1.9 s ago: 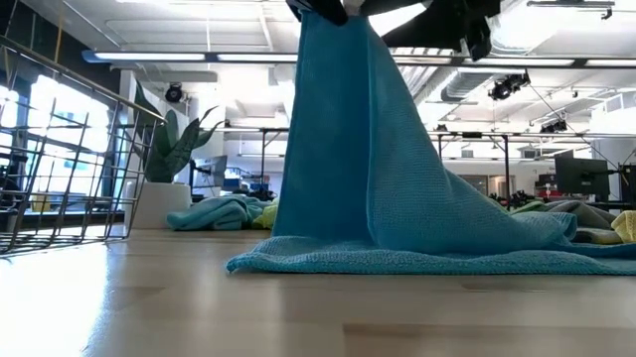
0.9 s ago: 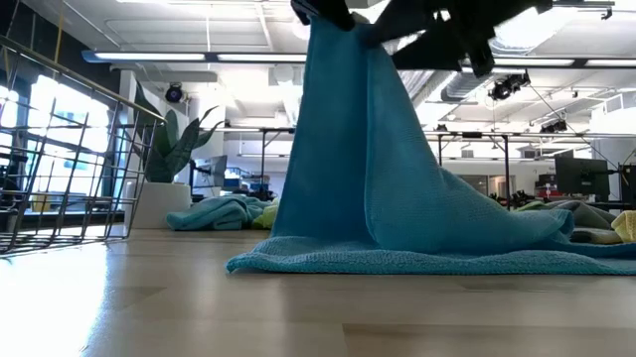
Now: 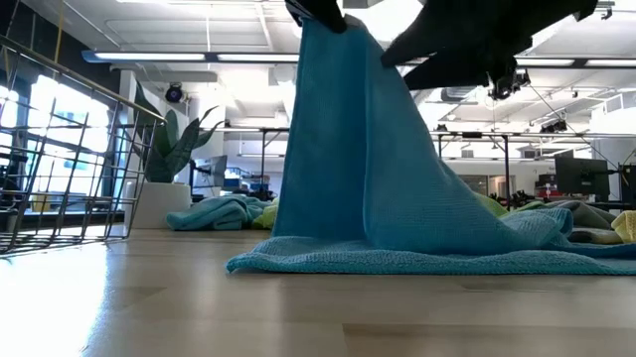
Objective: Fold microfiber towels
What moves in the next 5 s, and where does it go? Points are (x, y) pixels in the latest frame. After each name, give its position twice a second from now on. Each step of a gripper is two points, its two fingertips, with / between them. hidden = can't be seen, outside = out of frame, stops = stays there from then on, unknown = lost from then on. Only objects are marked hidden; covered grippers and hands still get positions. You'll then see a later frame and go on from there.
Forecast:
blue microfiber towel: (394, 191) (393, 188) (393, 188) (393, 189) (394, 191) (395, 195) (380, 206) (374, 219) (378, 226) (383, 232) (383, 232)
robot's left gripper: (343, 34)/(343, 34) (342, 24)/(342, 24) (344, 20)/(344, 20) (342, 25)/(342, 25) (343, 27)/(343, 27) (344, 40)/(344, 40) (338, 51)/(338, 51) (275, 94)/(275, 94) (230, 135)/(230, 135) (249, 132)/(249, 132) (253, 130)/(253, 130)
robot's right gripper: (383, 62)/(399, 86) outside/(377, 29) (357, 20)/(377, 43) (367, 38)/(387, 53) (406, 116)/(423, 115) (424, 148)/(437, 132) (440, 175)/(444, 161) (413, 171)/(409, 160) (366, 157)/(355, 155) (359, 181)/(353, 185) (362, 226)/(355, 231)

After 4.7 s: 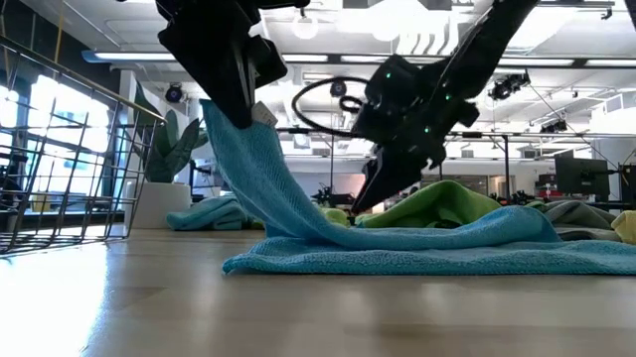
blue microfiber towel: (383, 232) (383, 232) (383, 231) (394, 224) (409, 215) (399, 182) (382, 157) (381, 146) (380, 135) (396, 139) (413, 145)
robot's left gripper: (251, 131)/(251, 131) (255, 129)/(255, 129) (255, 129)/(255, 129) (261, 133)/(261, 133) (266, 116)/(266, 116) (306, 32)/(306, 32) (305, 34)/(305, 34) outside outside outside outside
robot's right gripper: (358, 210)/(352, 213) (362, 232)/(354, 239) (370, 235)/(366, 241) (398, 223)/(398, 223) (446, 139)/(446, 139) (440, 68)/(440, 68) (427, 44)/(427, 44) (417, 12)/(417, 12) (471, 16)/(471, 16) outside outside

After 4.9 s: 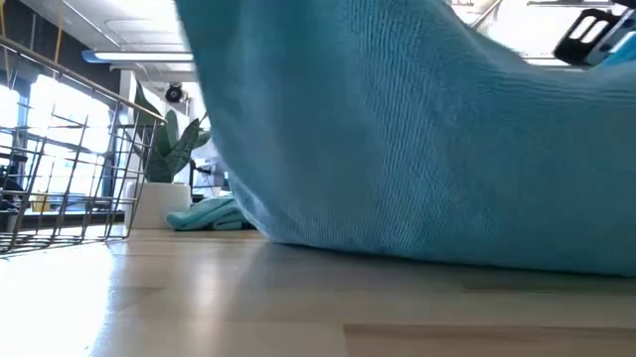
blue microfiber towel: (417, 149) (397, 131) (383, 127) (375, 185) (391, 228) (402, 236) (407, 237) (411, 246) (412, 248) (404, 249) (397, 250)
robot's left gripper: outside outside outside (260, 17)/(260, 17) (275, 158)/(275, 158) (282, 180)/(282, 180) (293, 176)/(293, 176) (281, 198)/(280, 202) (271, 216)/(264, 218) (250, 248)/(246, 253) (224, 259)/(218, 264)
robot's right gripper: outside outside outside (627, 111)/(627, 111) (502, 174)/(502, 174) (488, 205)/(488, 205) (484, 210)/(484, 210) (484, 210)/(481, 208) (541, 204)/(533, 211) (552, 194)/(552, 200) (548, 238)/(559, 255)

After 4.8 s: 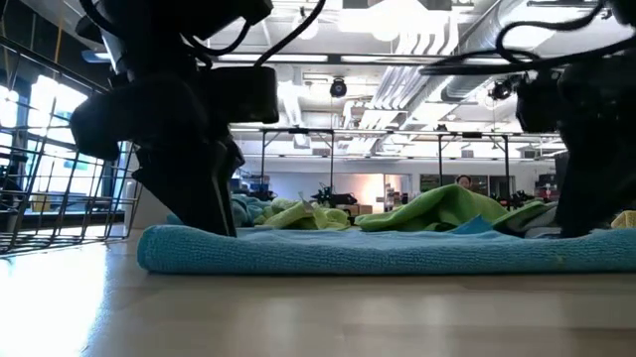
blue microfiber towel: (397, 250) (397, 249) (396, 249) (405, 249) (441, 245) (465, 234) (444, 228) (424, 231) (396, 235) (358, 242) (314, 248)
robot's left gripper: (229, 257)/(223, 262) (226, 260)/(220, 264) (248, 254)/(244, 257) (251, 248)/(247, 251) (252, 213)/(246, 212) (224, 180)/(211, 176) (185, 162)/(164, 157) (111, 169)/(80, 166) (77, 165)/(37, 164) (97, 163)/(63, 163) (102, 157)/(67, 159)
robot's right gripper: (560, 229)/(567, 241) (520, 233)/(540, 256) (499, 234)/(515, 253) (513, 259)/(513, 259) (553, 247)/(553, 247) (506, 175)/(506, 175) (450, 183)/(450, 183) (389, 187)/(389, 187) (359, 185)/(359, 185) (314, 156)/(314, 157) (261, 186)/(261, 186)

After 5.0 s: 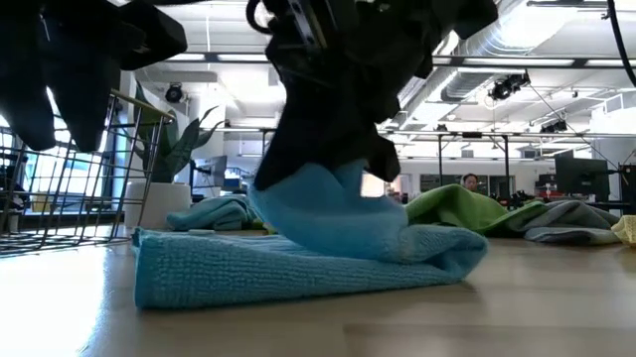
blue microfiber towel: (314, 248) (281, 256) (308, 253) (426, 232) (463, 229) (452, 235) (447, 235) (443, 237) stops
robot's left gripper: (102, 157)/(67, 159) (104, 154)/(68, 154) (175, 141)/(148, 138) (226, 148)/(210, 147) (189, 151)/(165, 148) (151, 144)/(118, 141) (157, 143)/(125, 140) (180, 139)/(154, 139) (260, 128)/(248, 130) (336, 142)/(334, 143) (331, 204)/(330, 206)
robot's right gripper: (261, 186)/(261, 186) (240, 163)/(240, 163) (411, 190)/(411, 190) (492, 157)/(492, 157) (415, 160)/(415, 160) (388, 193)/(388, 193) (392, 192)/(398, 198) (436, 182)/(443, 176) (517, 213)/(512, 206) (598, 216)/(584, 197) (473, 155)/(476, 167)

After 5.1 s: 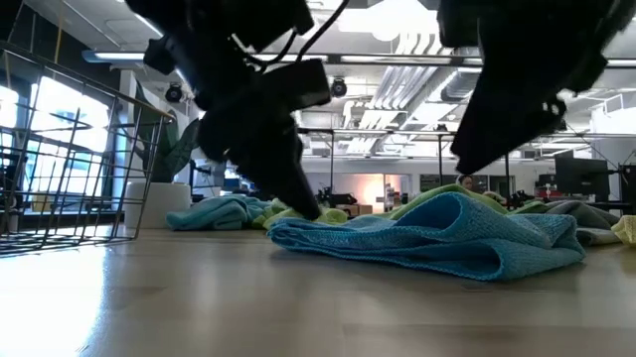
blue microfiber towel: (441, 238) (425, 237) (421, 238) (421, 238) (421, 238) (406, 238) (397, 238) (397, 238) (392, 237) (385, 235) (391, 236)
robot's left gripper: (321, 214)/(321, 217) (295, 239)/(292, 241) (315, 218)/(313, 217) (347, 191)/(349, 189) (355, 184)/(371, 169) (292, 233)/(313, 220) (276, 212)/(298, 193) (265, 215)/(287, 197) (260, 217)/(280, 200) (267, 216)/(287, 205) (279, 212)/(298, 201)
robot's right gripper: (457, 159)/(462, 176) (493, 231)/(499, 237) (455, 198)/(459, 199) (498, 150)/(499, 161) (535, 160)/(532, 161) (502, 196)/(496, 202) (458, 186)/(450, 184) (430, 200)/(409, 198) (426, 251)/(409, 250) (437, 198)/(431, 214) (477, 142)/(467, 152)

